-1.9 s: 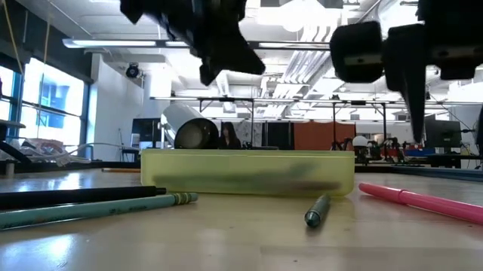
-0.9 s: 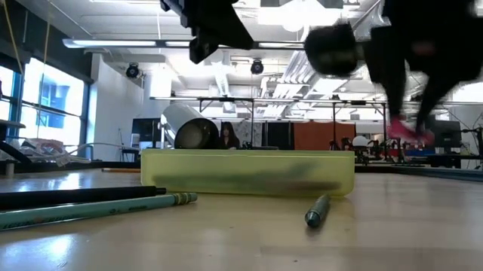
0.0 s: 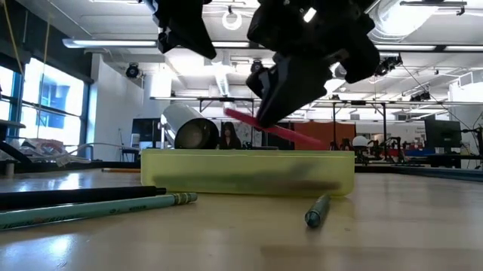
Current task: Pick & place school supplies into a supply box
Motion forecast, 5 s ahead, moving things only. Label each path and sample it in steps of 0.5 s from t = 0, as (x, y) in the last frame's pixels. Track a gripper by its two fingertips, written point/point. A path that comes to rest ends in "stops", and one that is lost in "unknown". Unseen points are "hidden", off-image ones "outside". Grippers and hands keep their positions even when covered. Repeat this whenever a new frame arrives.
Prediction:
pink pen: (273, 129) (283, 181) stops
gray metallic pen: (318, 210) (318, 210) (318, 210) (318, 210) (316, 208) (308, 195) (297, 187) (280, 183) (263, 179) (253, 178) (253, 178)
robot's left gripper: (214, 59)/(215, 57) (213, 60)/(215, 58) (215, 59)/(216, 57) (220, 55)/(221, 52) (220, 53)/(222, 51) (220, 53)/(221, 51) (220, 54)/(221, 51) (206, 43)/(207, 40) (156, 65)/(157, 64) (114, 90)/(116, 91) (102, 142)/(103, 142)
robot's right gripper: (262, 127)/(259, 128) (259, 87)/(251, 91) (330, 31)/(315, 35) (368, 69)/(340, 68) (321, 201)/(294, 193) (321, 229)/(304, 222) (262, 96)/(260, 96) (232, 145)/(231, 145) (231, 149)/(229, 146) (222, 140)/(221, 134) (221, 138)/(220, 132)

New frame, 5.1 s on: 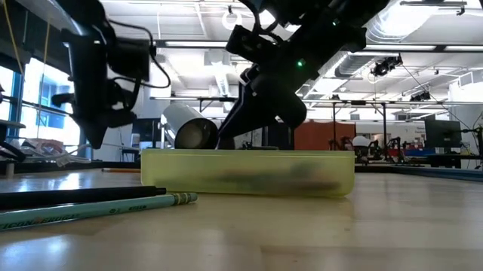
pink pen: (283, 181) (283, 181) (283, 181) (283, 181) (283, 181) (283, 181) (283, 181) (283, 181) (283, 181) (288, 182) (296, 182)
orange pencil: (143, 171) (143, 171) (141, 171) (134, 171) (131, 172) hidden hidden hidden hidden hidden hidden
translucent yellow supply box: (248, 172) (248, 172) (248, 172) (248, 172) (248, 172) (248, 172) (248, 172) (248, 172) (248, 172) (252, 173) (259, 173)
robot's left gripper: (99, 147)/(101, 148) (115, 160)/(117, 160) (126, 162)/(127, 162) (114, 175)/(116, 175) (114, 182)/(117, 183) (146, 173)/(150, 172) (164, 148)/(166, 147) (101, 110)/(103, 111) (97, 88)/(100, 89) (99, 90)/(102, 91) (100, 90)/(103, 91)
robot's right gripper: (221, 137)/(221, 132) (219, 137)/(219, 133) (219, 137)/(219, 133) (218, 137)/(218, 133) (223, 142)/(224, 139) (220, 139)/(220, 136) (196, 107)/(195, 101) (190, 121)/(188, 117) (158, 133)/(161, 132) (185, 146)/(185, 144) (160, 89)/(149, 91)

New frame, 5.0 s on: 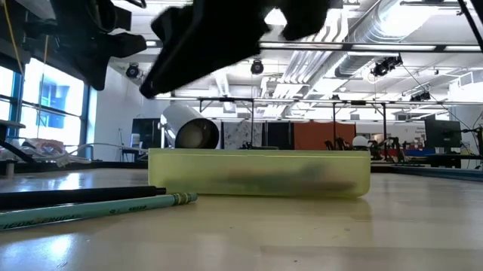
green pencil: (94, 210) (94, 210) (94, 210) (94, 210) (94, 210) (96, 210) (112, 211) (191, 190) (268, 164) (270, 176) (270, 178)
robot's left gripper: (100, 90)/(103, 91) (119, 87)/(122, 87) (127, 87)/(131, 86) (128, 87)/(132, 86) (129, 87)/(132, 87) (135, 86)/(138, 85) stops
robot's right gripper: (160, 89)/(149, 91) (134, 148)/(125, 138) (151, 177)/(144, 168) (136, 181)/(130, 172) (148, 159)/(138, 150) (168, 209)/(160, 198) (214, 227)/(212, 226) (269, 98)/(269, 98) (301, 168)/(300, 168) (289, 146)/(285, 144) (146, 123)/(144, 117)

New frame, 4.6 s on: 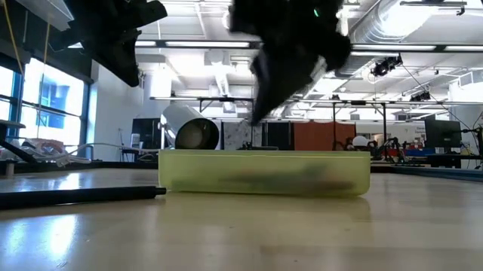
black pen: (79, 196) (79, 196) (79, 196) (102, 161) (253, 113) (259, 164) (260, 180) stops
robot's left gripper: (135, 86)/(138, 86) (138, 86)/(141, 85) (137, 86)/(140, 86) (135, 87)/(138, 87) (129, 85)/(132, 84) (128, 84)/(131, 83) (128, 84)/(131, 83) (102, 93)/(106, 93) (61, 86)/(64, 85) (57, 84)/(60, 83) (57, 85)/(60, 83)
robot's right gripper: (257, 126)/(254, 125) (131, 140)/(131, 133) (115, 204)/(115, 195) (168, 153)/(167, 152) (273, 102)/(273, 101) (299, 151)/(296, 147) (242, 96)/(239, 92) (168, 84)/(171, 84) (172, 101)/(176, 103) (174, 135)/(180, 135) (171, 161)/(176, 161)

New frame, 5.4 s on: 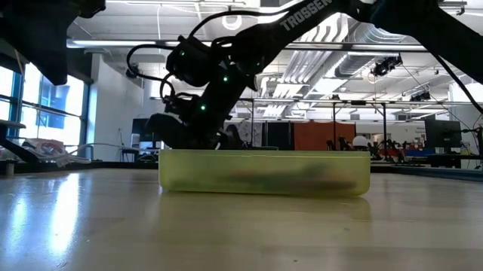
pink pen: (296, 181) (353, 182) (361, 183) (369, 183) (395, 183) (395, 183) (383, 181) (386, 181) stops
green pencil: (270, 178) (328, 179) (336, 180) (344, 180) (370, 180) (370, 180) (358, 179) (360, 179) stops
black pen: (260, 180) (319, 181) (327, 181) (335, 181) (361, 181) (361, 181) (349, 181) (352, 180) stops
orange pencil: hidden (180, 181) (168, 181) (156, 182) (165, 108) (285, 131) (349, 170) (355, 173) (361, 176) stops
translucent yellow supply box: (264, 173) (323, 174) (331, 174) (340, 174) (365, 175) (365, 175) (354, 173) (357, 173) stops
robot's left gripper: (58, 85)/(61, 83) (58, 85)/(61, 83) (57, 85)/(61, 83) (59, 84)/(62, 83) (60, 84)/(63, 83) (61, 84)/(64, 83) (62, 84)/(65, 82) (98, 75)/(101, 74) (145, 68)/(146, 66) (265, 78)/(266, 77) (311, 128)/(313, 125)
robot's right gripper: (172, 172)/(178, 172) (155, 177)/(155, 177) (144, 188)/(147, 185) (154, 190)/(155, 190) (154, 105)/(154, 105) (297, 123)/(297, 123) (323, 168)/(323, 168) (322, 137)/(319, 134) (311, 89)/(311, 89) (319, 123)/(319, 123) (322, 162)/(322, 162)

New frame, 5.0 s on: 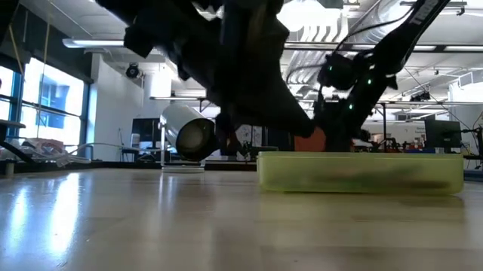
pink pen: (389, 181) (389, 181) (389, 182) (374, 161) (376, 167) (384, 180) (382, 181) (376, 181) (370, 181) stops
green pencil: (364, 178) (364, 178) (362, 179) (336, 156) (340, 158) (353, 179) (350, 179) (344, 180) (337, 180) (331, 180) (331, 181)
black pen: (355, 180) (355, 180) (354, 181) (326, 154) (328, 161) (340, 184) (337, 184) (330, 184) (323, 184) (318, 185) (317, 185)
orange pencil: (362, 177) (362, 177) (362, 178) (340, 163) (344, 159) (361, 174) (358, 178) (351, 178) (344, 178) (340, 179) (339, 179)
translucent yellow supply box: (361, 173) (361, 173) (358, 174) (349, 164) (345, 162) (346, 174) (343, 174) (336, 174) (330, 173) (325, 171) (323, 169)
robot's left gripper: (311, 128)/(313, 125) (305, 147)/(308, 143) (289, 161)/(292, 158) (281, 170)/(284, 167) (280, 172)/(283, 169) (291, 161)/(293, 158) (291, 160)/(293, 158) (291, 160)/(293, 158) (289, 161)/(291, 158) stops
robot's right gripper: (322, 162)/(322, 162) (324, 177)/(324, 177) (321, 175)/(321, 175) (314, 159)/(314, 159) (313, 144)/(313, 144) (313, 143)/(313, 143) (349, 170)/(349, 170) (348, 175)/(348, 175) (336, 157)/(336, 157) (332, 141)/(332, 141) (330, 112)/(330, 112)

